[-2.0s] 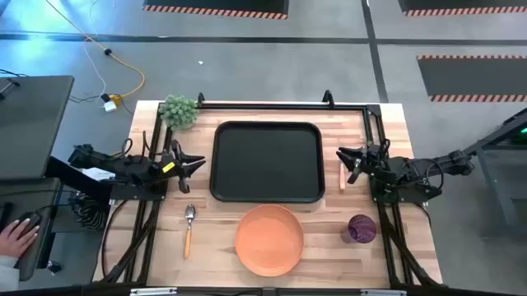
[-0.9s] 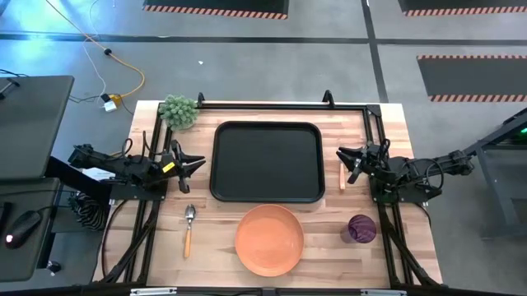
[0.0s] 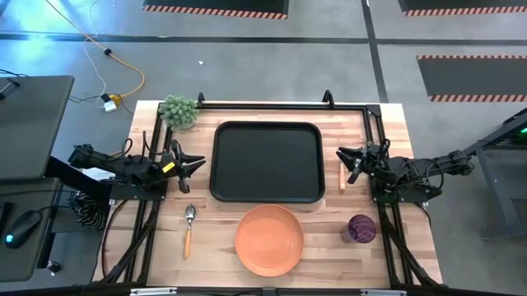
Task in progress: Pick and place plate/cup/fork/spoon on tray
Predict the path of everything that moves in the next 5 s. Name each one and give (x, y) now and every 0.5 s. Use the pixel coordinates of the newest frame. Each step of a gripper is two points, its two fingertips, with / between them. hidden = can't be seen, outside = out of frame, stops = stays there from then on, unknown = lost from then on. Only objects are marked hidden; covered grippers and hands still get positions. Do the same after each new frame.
robot's right gripper: (336, 152)/(338, 149) (336, 152)/(338, 149) (336, 152)/(338, 149) (336, 152)/(338, 149) (338, 150)/(339, 146) (354, 142)/(354, 138) (359, 143)/(357, 141) (351, 168)/(352, 167) (347, 202)/(351, 201) (348, 223)/(353, 222) (348, 231)/(354, 231)

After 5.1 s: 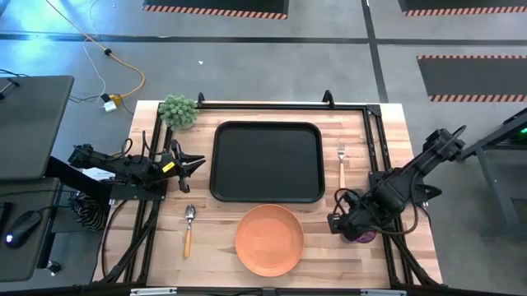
purple translucent cup: (359, 229) (359, 229) (359, 229) (359, 229) (356, 224) hidden hidden (306, 107) (305, 116) (305, 127) (306, 133)
robot's right gripper: (348, 231)/(354, 230) (346, 230)/(352, 230) (345, 231)/(350, 231) (348, 233)/(348, 233) (340, 222)/(340, 222) (327, 188)/(327, 188) (316, 145)/(316, 145) (310, 115)/(310, 115) (309, 117)/(309, 117) (307, 133)/(307, 133) (307, 139)/(307, 139)

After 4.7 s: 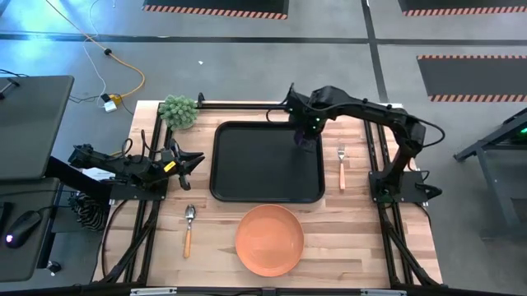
robot's right gripper: (307, 137)/(307, 137) (306, 139)/(306, 139) (305, 140)/(305, 140) (305, 140)/(305, 140) (305, 141)/(305, 140) (305, 142)/(306, 138) (300, 135)/(302, 130) (296, 132)/(299, 128) (290, 152)/(294, 148) (283, 166)/(288, 162) (280, 168)/(284, 164)

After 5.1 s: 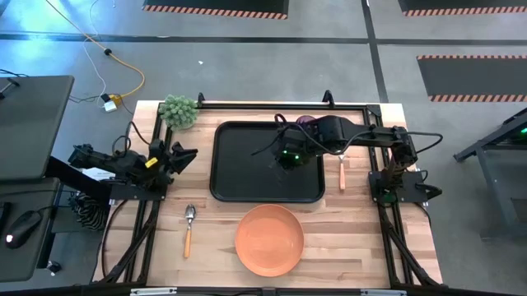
robot's left gripper: (197, 150)/(195, 154) (194, 141)/(194, 146) (220, 156)/(221, 161) (233, 174)/(235, 180) (238, 193)/(241, 198) (244, 204)/(247, 209) (247, 210)/(251, 215) (248, 212)/(252, 217) (246, 212)/(249, 215) (249, 217)/(250, 217) (254, 219)/(254, 219)
robot's right gripper: (278, 165)/(283, 161) (270, 153)/(274, 149) (275, 147)/(279, 142) stops

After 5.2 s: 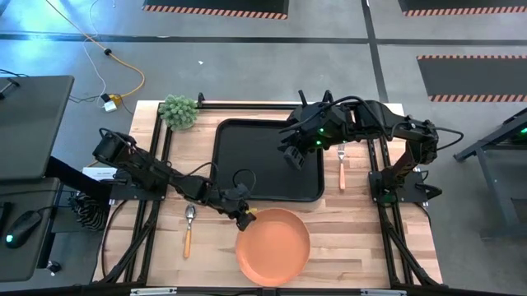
orange plate: (273, 247) (268, 220) (266, 201) (263, 181) (262, 163) (264, 160) stops
robot's left gripper: (255, 217)/(255, 217) (250, 190)/(250, 190) (246, 161)/(246, 161) (240, 144)/(240, 144) (241, 142)/(241, 142) (242, 137)/(242, 137) (243, 142)/(243, 142) stops
robot's right gripper: (279, 148)/(282, 143) (278, 148)/(282, 143) (278, 145)/(282, 140) (279, 140)/(283, 135) (279, 129)/(284, 125) (281, 121)/(285, 117) stops

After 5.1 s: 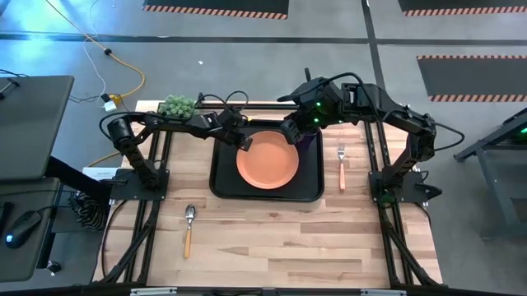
robot's left gripper: (244, 141)/(246, 143) (241, 139)/(244, 140) (235, 137)/(238, 138) (234, 123)/(237, 124) (229, 113)/(231, 114) stops
robot's right gripper: (280, 124)/(284, 120) (280, 124)/(284, 120) (282, 124)/(286, 120) (311, 123)/(317, 120) (312, 130)/(317, 126) (331, 153)/(337, 152) (346, 174)/(353, 174) (343, 184)/(349, 184) (344, 187)/(350, 187) (341, 179)/(347, 178) (338, 173)/(343, 172)

